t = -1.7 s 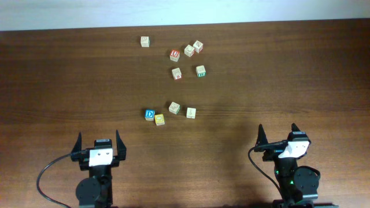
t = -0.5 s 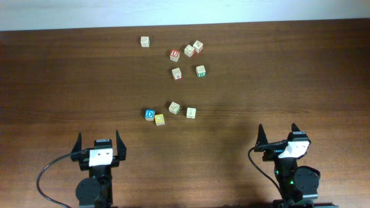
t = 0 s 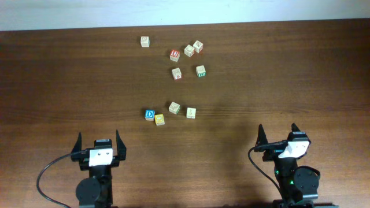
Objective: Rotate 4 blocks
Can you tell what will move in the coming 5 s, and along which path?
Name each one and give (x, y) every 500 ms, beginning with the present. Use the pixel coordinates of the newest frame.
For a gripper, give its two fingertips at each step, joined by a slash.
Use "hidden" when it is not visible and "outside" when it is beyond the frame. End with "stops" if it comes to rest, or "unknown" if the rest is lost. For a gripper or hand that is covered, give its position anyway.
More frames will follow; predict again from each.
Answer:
pale wooden picture block: (174, 108) (174, 108) (174, 108) (174, 108) (174, 108) (174, 108) (174, 108) (174, 108) (173, 112) (172, 117) (171, 118)
robot's left gripper: (82, 134)/(115, 131) (82, 134)/(115, 131) (89, 131)/(122, 132) (90, 132)/(123, 132) (84, 116)/(118, 116) (94, 92)/(125, 93) (114, 92)/(128, 90) (103, 91)/(117, 86) stops
robot's right gripper: (261, 125)/(291, 124) (261, 125)/(291, 124) (261, 125)/(291, 124) (257, 126)/(287, 123) (259, 124)/(291, 118) (255, 106)/(285, 103) (222, 96)/(238, 96) (173, 91)/(178, 91) (172, 103)/(175, 102) (168, 113)/(170, 112) (193, 93)/(196, 93)

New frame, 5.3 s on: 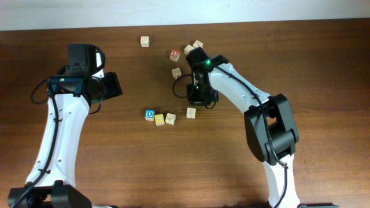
pale wooden I block: (191, 113) (188, 119) (185, 121) (179, 120) (175, 120) stops
robot's left gripper: (102, 91)/(118, 86) (102, 91)/(118, 86) (101, 92)/(118, 86) (101, 92)/(118, 86) (112, 89)/(112, 89) (148, 100)/(148, 100) (152, 108)/(152, 108) (152, 111)/(152, 111) (153, 110)/(153, 110) (121, 76)/(121, 76) (120, 102)/(120, 102)
robot's right gripper: (195, 104)/(197, 104) (186, 114)/(187, 114) (194, 124)/(194, 124) (183, 124)/(183, 124) (191, 101)/(195, 101) (199, 94)/(203, 94) (200, 95)/(204, 95) (200, 95)/(204, 95) (200, 95)/(204, 95) (209, 75)/(210, 75) (204, 98)/(204, 98)

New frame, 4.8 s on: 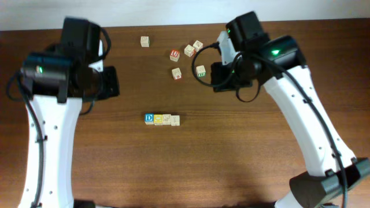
robot's left gripper: (106, 87)/(106, 87) (118, 117)/(118, 117) (118, 113)/(118, 113) (118, 113)/(118, 113) (118, 113)/(118, 113) (120, 114)/(120, 114) (126, 126)/(126, 126) (129, 120)/(129, 120) stops
robot's right gripper: (212, 83)/(213, 83) (193, 120)/(193, 120) (179, 130)/(179, 130) (176, 129)/(176, 129) (175, 127)/(175, 128) (177, 127)/(177, 127) (183, 126)/(183, 126) (177, 129)/(177, 129) (175, 128)/(176, 128) stops

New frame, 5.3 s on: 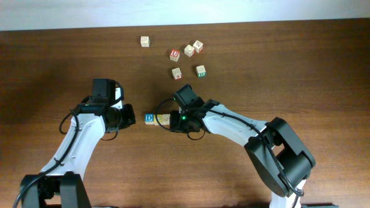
robot's left gripper: (129, 120)/(129, 120) (129, 120)/(129, 120) (132, 123)/(132, 123) (132, 119)/(132, 119) (141, 119)/(141, 119) (149, 118)/(149, 118) (149, 119)/(149, 119) (148, 119)/(148, 119) stops
robot's right gripper: (173, 127)/(173, 127) (172, 127)/(172, 127) (181, 114)/(181, 114) (191, 116)/(191, 116) (190, 116)/(190, 117) (186, 119)/(186, 119) (185, 120)/(185, 120) (183, 118)/(183, 118) (182, 118)/(182, 118) stops

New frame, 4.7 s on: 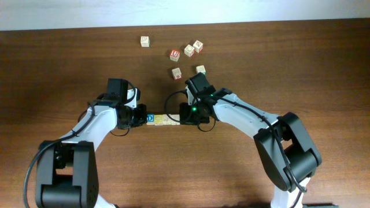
yellow letter block: (158, 120) (159, 120) (159, 120) (159, 120) (158, 120) (157, 119) (156, 120) (157, 123) (159, 119) (159, 119) (156, 128)
robot's left gripper: (145, 119)/(145, 119) (146, 117)/(146, 117) (146, 119)/(146, 119) (146, 119)/(146, 119) (145, 119)/(145, 119) (143, 119)/(143, 119) (144, 120)/(144, 120) (145, 121)/(145, 121) (145, 127)/(145, 127) (140, 118)/(147, 117) (144, 126)/(144, 126)
robot's right gripper: (181, 121)/(181, 121) (182, 120)/(182, 120) (183, 120)/(183, 120) (182, 122)/(182, 122) (180, 123)/(180, 123) (177, 117)/(177, 117) (174, 112)/(175, 112) (179, 124)/(179, 124) (178, 122)/(184, 122) (182, 119)/(188, 118) (180, 124)/(185, 123)

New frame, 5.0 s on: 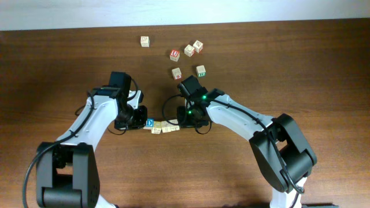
robot's left gripper: (144, 126)/(144, 126) (141, 134)/(146, 133) (127, 130)/(145, 129) (122, 124)/(145, 122) (119, 125)/(143, 124) (119, 126)/(144, 124) (131, 102)/(135, 102) (154, 112)/(154, 112) (154, 115)/(154, 115) (155, 116)/(155, 116) (125, 105)/(125, 105)
robot's right gripper: (180, 124)/(185, 123) (180, 124)/(186, 124) (180, 124)/(186, 124) (180, 122)/(192, 122) (179, 125)/(198, 125) (186, 122)/(207, 127) (193, 123)/(198, 124) (194, 123)/(197, 124) (193, 123)/(197, 124) (193, 123)/(197, 123) (190, 121)/(192, 121)

